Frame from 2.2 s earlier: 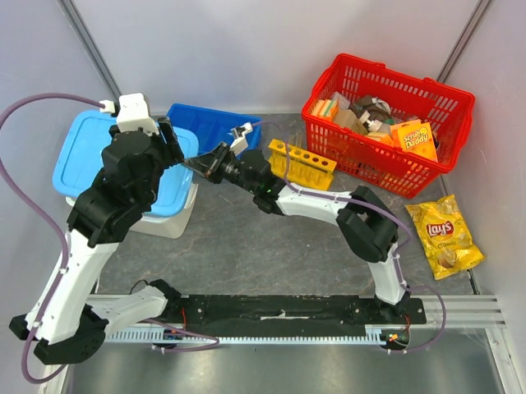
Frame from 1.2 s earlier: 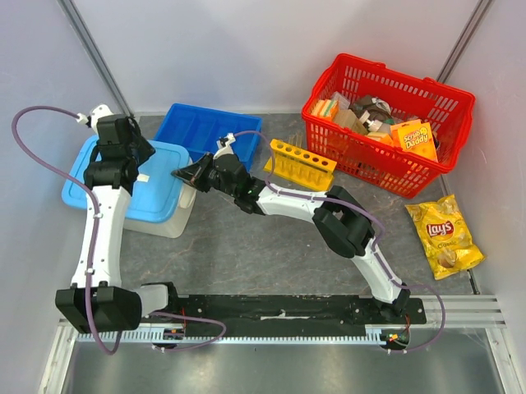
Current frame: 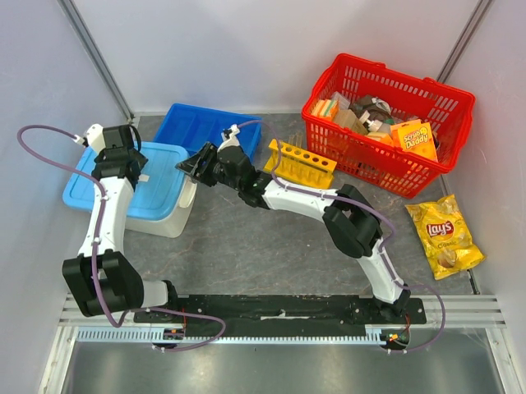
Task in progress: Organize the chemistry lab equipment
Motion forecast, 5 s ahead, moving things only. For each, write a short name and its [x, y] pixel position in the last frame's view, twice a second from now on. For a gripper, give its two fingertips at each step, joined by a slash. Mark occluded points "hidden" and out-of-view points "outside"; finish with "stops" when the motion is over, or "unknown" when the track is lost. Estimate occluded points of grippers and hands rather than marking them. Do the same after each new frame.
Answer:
light blue lid: [127, 178] [128, 178] [129, 180] [129, 180] [130, 180] [130, 179] [130, 178] [130, 179] [131, 180] [144, 186] [145, 189]
white storage bin: [133, 198] [134, 196] [134, 196] [134, 196] [134, 196] [134, 196] [133, 195] [134, 195] [135, 195] [148, 202] [150, 204]
robot's left gripper: [127, 172]/[136, 162] [131, 171]/[139, 162] [134, 173]/[141, 165] [135, 174]/[142, 165] [136, 174]/[143, 165] [137, 174]/[144, 166] [139, 174]/[146, 166] [140, 173]/[147, 165] [136, 176]/[149, 163] [110, 180]/[129, 166] [87, 213]/[105, 194]
robot's right gripper: [179, 166]/[188, 171] [186, 170]/[200, 175] [188, 174]/[194, 175] [184, 176]/[202, 181] [180, 182]/[196, 189] [172, 189]/[187, 196] [176, 186]/[188, 190] [178, 185]/[188, 186] [182, 182]/[192, 181] [197, 175]/[205, 174] [196, 176]/[213, 171]

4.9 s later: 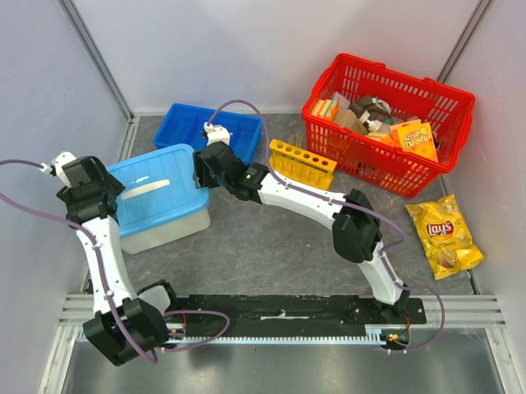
light blue lid: [145, 189] [145, 189] [148, 190] [156, 189] [163, 188] [166, 187] [169, 185] [171, 181] [171, 179] stops
white storage bin: [150, 204] [150, 204] [153, 206] [160, 205] [167, 203] [169, 202] [172, 199] [174, 196] [174, 193] stops
robot's left gripper: [91, 205]/[110, 188] [84, 229]/[101, 207] [86, 235]/[101, 213] [96, 233]/[112, 211] [109, 239]/[124, 213] [111, 246]/[119, 218] [125, 234]/[129, 208] [121, 223]/[126, 209] [118, 217]/[124, 206] [117, 211]/[123, 203] [117, 207]/[123, 201]
robot's right gripper: [196, 175]/[212, 172] [197, 175]/[210, 170] [200, 172]/[207, 169] [210, 163]/[216, 160] [213, 159]/[219, 157] [214, 159]/[219, 156] [217, 156]/[222, 153] stops

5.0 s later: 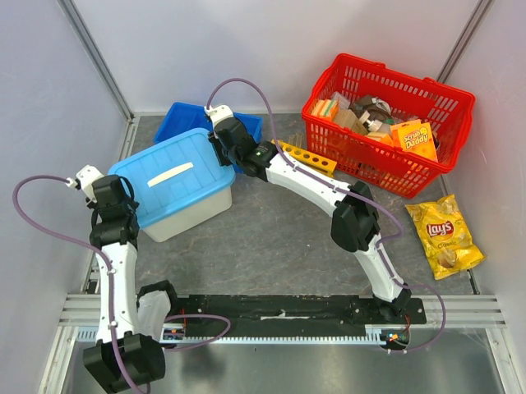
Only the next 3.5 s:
light blue lid: [170, 176] [170, 176] [171, 175] [173, 171] [160, 179] [149, 186] stops
white storage bin: [173, 191] [173, 191] [173, 190] [174, 186] [164, 195] [153, 201] stops
robot's left gripper: [117, 207]/[123, 201] [116, 205]/[123, 201] [118, 205]/[125, 200] [118, 198]/[128, 192] [124, 195]/[135, 189] [135, 182]/[146, 177] [161, 169]/[173, 166] [199, 175]/[216, 184]
robot's right gripper: [218, 154]/[223, 151] [217, 154]/[222, 151] [218, 152]/[223, 150] [221, 150]/[226, 149] [212, 155]/[215, 155] [199, 167]/[204, 167] [218, 160]/[233, 159] [286, 171]/[313, 161]

